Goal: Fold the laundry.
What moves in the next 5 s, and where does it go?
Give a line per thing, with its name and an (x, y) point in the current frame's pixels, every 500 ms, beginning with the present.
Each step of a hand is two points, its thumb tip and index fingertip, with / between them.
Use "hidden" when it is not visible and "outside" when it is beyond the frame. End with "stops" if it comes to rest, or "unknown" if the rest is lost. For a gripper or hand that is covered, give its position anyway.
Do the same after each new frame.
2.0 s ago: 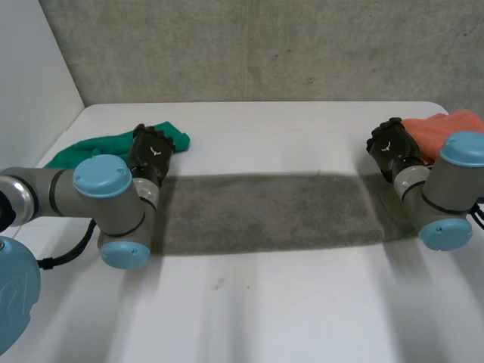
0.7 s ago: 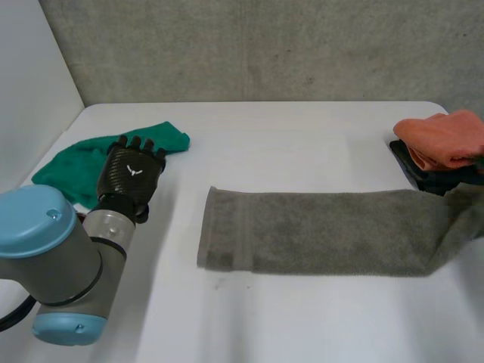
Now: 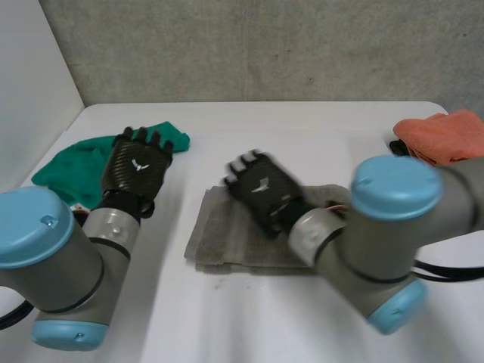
grey towel: (274, 228) (295, 234) (261, 231) (256, 233) (250, 236) (251, 235) (252, 234) (252, 234) (252, 234) (246, 222) (285, 190)
left robot hand: (147, 214)/(169, 143) (203, 225)/(228, 153) (172, 213)/(194, 138) (194, 244)/(214, 173) (215, 275)/(234, 209) (230, 217)/(263, 140) (230, 195)/(264, 114) (232, 199)/(267, 118) (248, 213)/(294, 130) stops
right robot hand: (271, 235)/(227, 180) (376, 252)/(355, 219) (237, 283)/(193, 237) (258, 274)/(223, 221) (278, 265)/(253, 205) (283, 279)/(260, 209) (279, 284)/(258, 215) (277, 287)/(255, 219) (275, 286)/(252, 218) (268, 266)/(246, 201) (294, 206)/(280, 167)

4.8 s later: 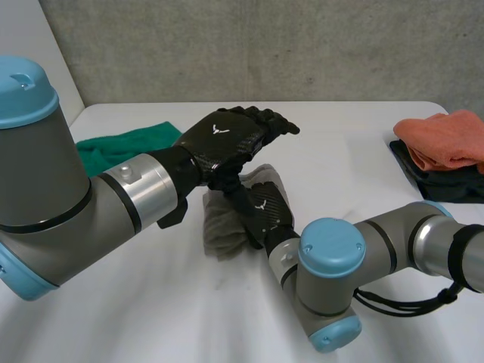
grey towel: (244, 213) (348, 156) (437, 113) (455, 74) (450, 88) (450, 129) (467, 140) (470, 143) (473, 147) stops
orange towel: (445, 141) (445, 141) (445, 142) (445, 142) (445, 143) (443, 147) (448, 157) (449, 155) stops
left robot hand: (249, 213)/(296, 131) (248, 212)/(295, 128) (247, 213)/(294, 129) (247, 217)/(293, 133) (248, 222)/(295, 140) (251, 228)/(298, 147) (253, 231)/(300, 150) (253, 232)/(300, 152) (253, 234)/(300, 154) (253, 236)/(301, 156) (254, 238)/(302, 158)
right robot hand: (255, 245)/(240, 203) (354, 147)/(340, 112) (442, 108)/(433, 81) (464, 67)/(464, 43) (465, 82)/(469, 61) (470, 140)/(470, 106) outside outside outside outside outside

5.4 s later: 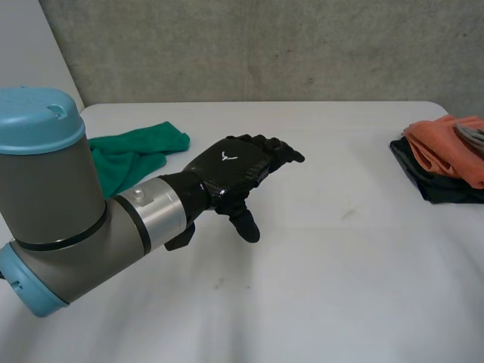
grey towel: (473, 138) (459, 91) (456, 111) (453, 130) (452, 138) stops
green towel: (106, 163) (106, 163) (106, 163) (106, 163) (108, 162) (112, 160) (116, 159) (232, 218) (296, 261) (301, 250) (299, 233)
left robot hand: (254, 239)/(302, 160) (253, 239)/(301, 160) (249, 230)/(294, 148) (244, 220)/(288, 137) (211, 203)/(246, 134) (160, 182)/(181, 137) (108, 160)/(116, 141) (207, 203)/(227, 144) (236, 234)/(269, 169) (231, 206)/(257, 162) (225, 185)/(240, 155)
right robot hand: outside (475, 104)/(479, 76) outside outside outside outside (315, 253)/(290, 188) (351, 217)/(335, 152) (371, 252)/(344, 188) (377, 242)/(354, 201) (376, 199)/(360, 156)

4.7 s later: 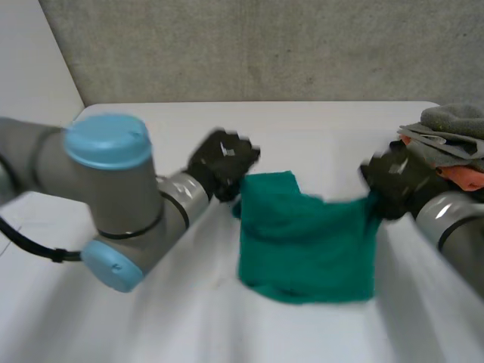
green towel: (305, 242) (295, 227) (282, 201) (280, 192) (301, 204) (288, 239) (281, 243) (276, 237) (259, 140) (244, 120) (252, 178)
left robot hand: (237, 194)/(256, 159) (217, 179)/(229, 152) (209, 144)/(214, 122) (228, 124)/(231, 102) (203, 135)/(203, 115) (196, 179)/(199, 159) (190, 178)/(193, 158) (184, 166)/(186, 146) (180, 159)/(181, 139) (149, 189)/(159, 160) (146, 209)/(157, 167)
right robot hand: (380, 213)/(367, 185) (372, 190)/(356, 137) (379, 213)/(359, 150) (346, 248)/(339, 199) (422, 195)/(411, 167) (370, 186)/(346, 130) (360, 188)/(338, 139) (361, 193)/(343, 160) (361, 196)/(346, 172) (354, 210)/(331, 176) (374, 215)/(358, 185)

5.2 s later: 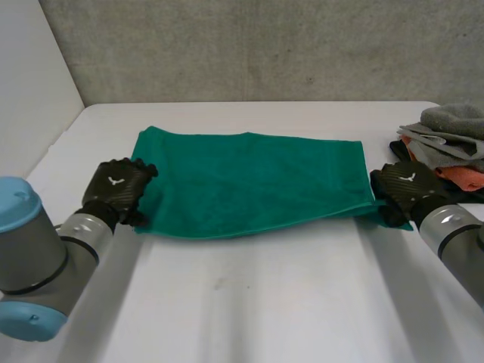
green towel: (257, 184) (256, 186) (255, 186) (255, 186) (255, 186) (257, 188) (261, 191) (263, 194) (272, 187) (272, 197) (258, 114)
left robot hand: (144, 222)/(155, 172) (145, 239)/(151, 201) (158, 233)/(163, 205) (170, 227)/(175, 199) (165, 235)/(172, 205) (163, 239)/(172, 208) (168, 260)/(182, 208) (179, 256)/(193, 203) (162, 206)/(168, 179) (140, 185)/(150, 159) (122, 103)/(130, 72)
right robot hand: (387, 218)/(376, 191) (390, 220)/(380, 197) (392, 221)/(382, 199) (392, 221)/(382, 199) (393, 221)/(382, 199) (395, 217)/(383, 195) (401, 209)/(386, 187) (401, 220)/(384, 194) (408, 208)/(389, 181) (405, 199)/(377, 172) (401, 107)/(387, 75)

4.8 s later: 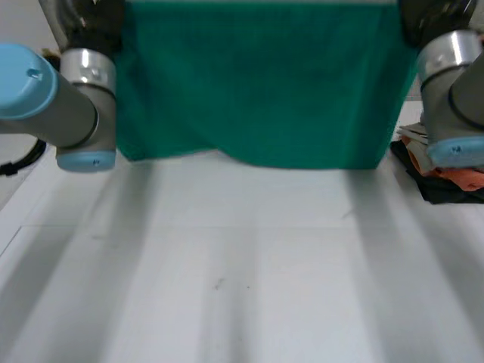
green towel: (261, 83) (253, 161) (250, 184) (259, 198) (270, 210) (279, 219) (281, 220) (294, 221) (285, 228) (254, 229) (242, 229)
left robot hand: (117, 44)/(123, 14) (129, 193)/(141, 160) (112, 229)/(123, 190) (123, 216)/(134, 179) (141, 191)/(152, 158) (153, 178)/(167, 144) (145, 211)/(167, 157) (141, 220)/(162, 159) (127, 211)/(147, 144) (144, 204)/(162, 133) (178, 217)/(197, 151)
right robot hand: (412, 44)/(403, 14) (383, 203)/(362, 168) (394, 227)/(370, 189) (396, 217)/(375, 181) (396, 199)/(378, 166) (400, 199)/(383, 164) (427, 257)/(401, 205) (447, 224)/(427, 196) (364, 190)/(336, 150) (298, 221)/(271, 164) (295, 256)/(271, 201)

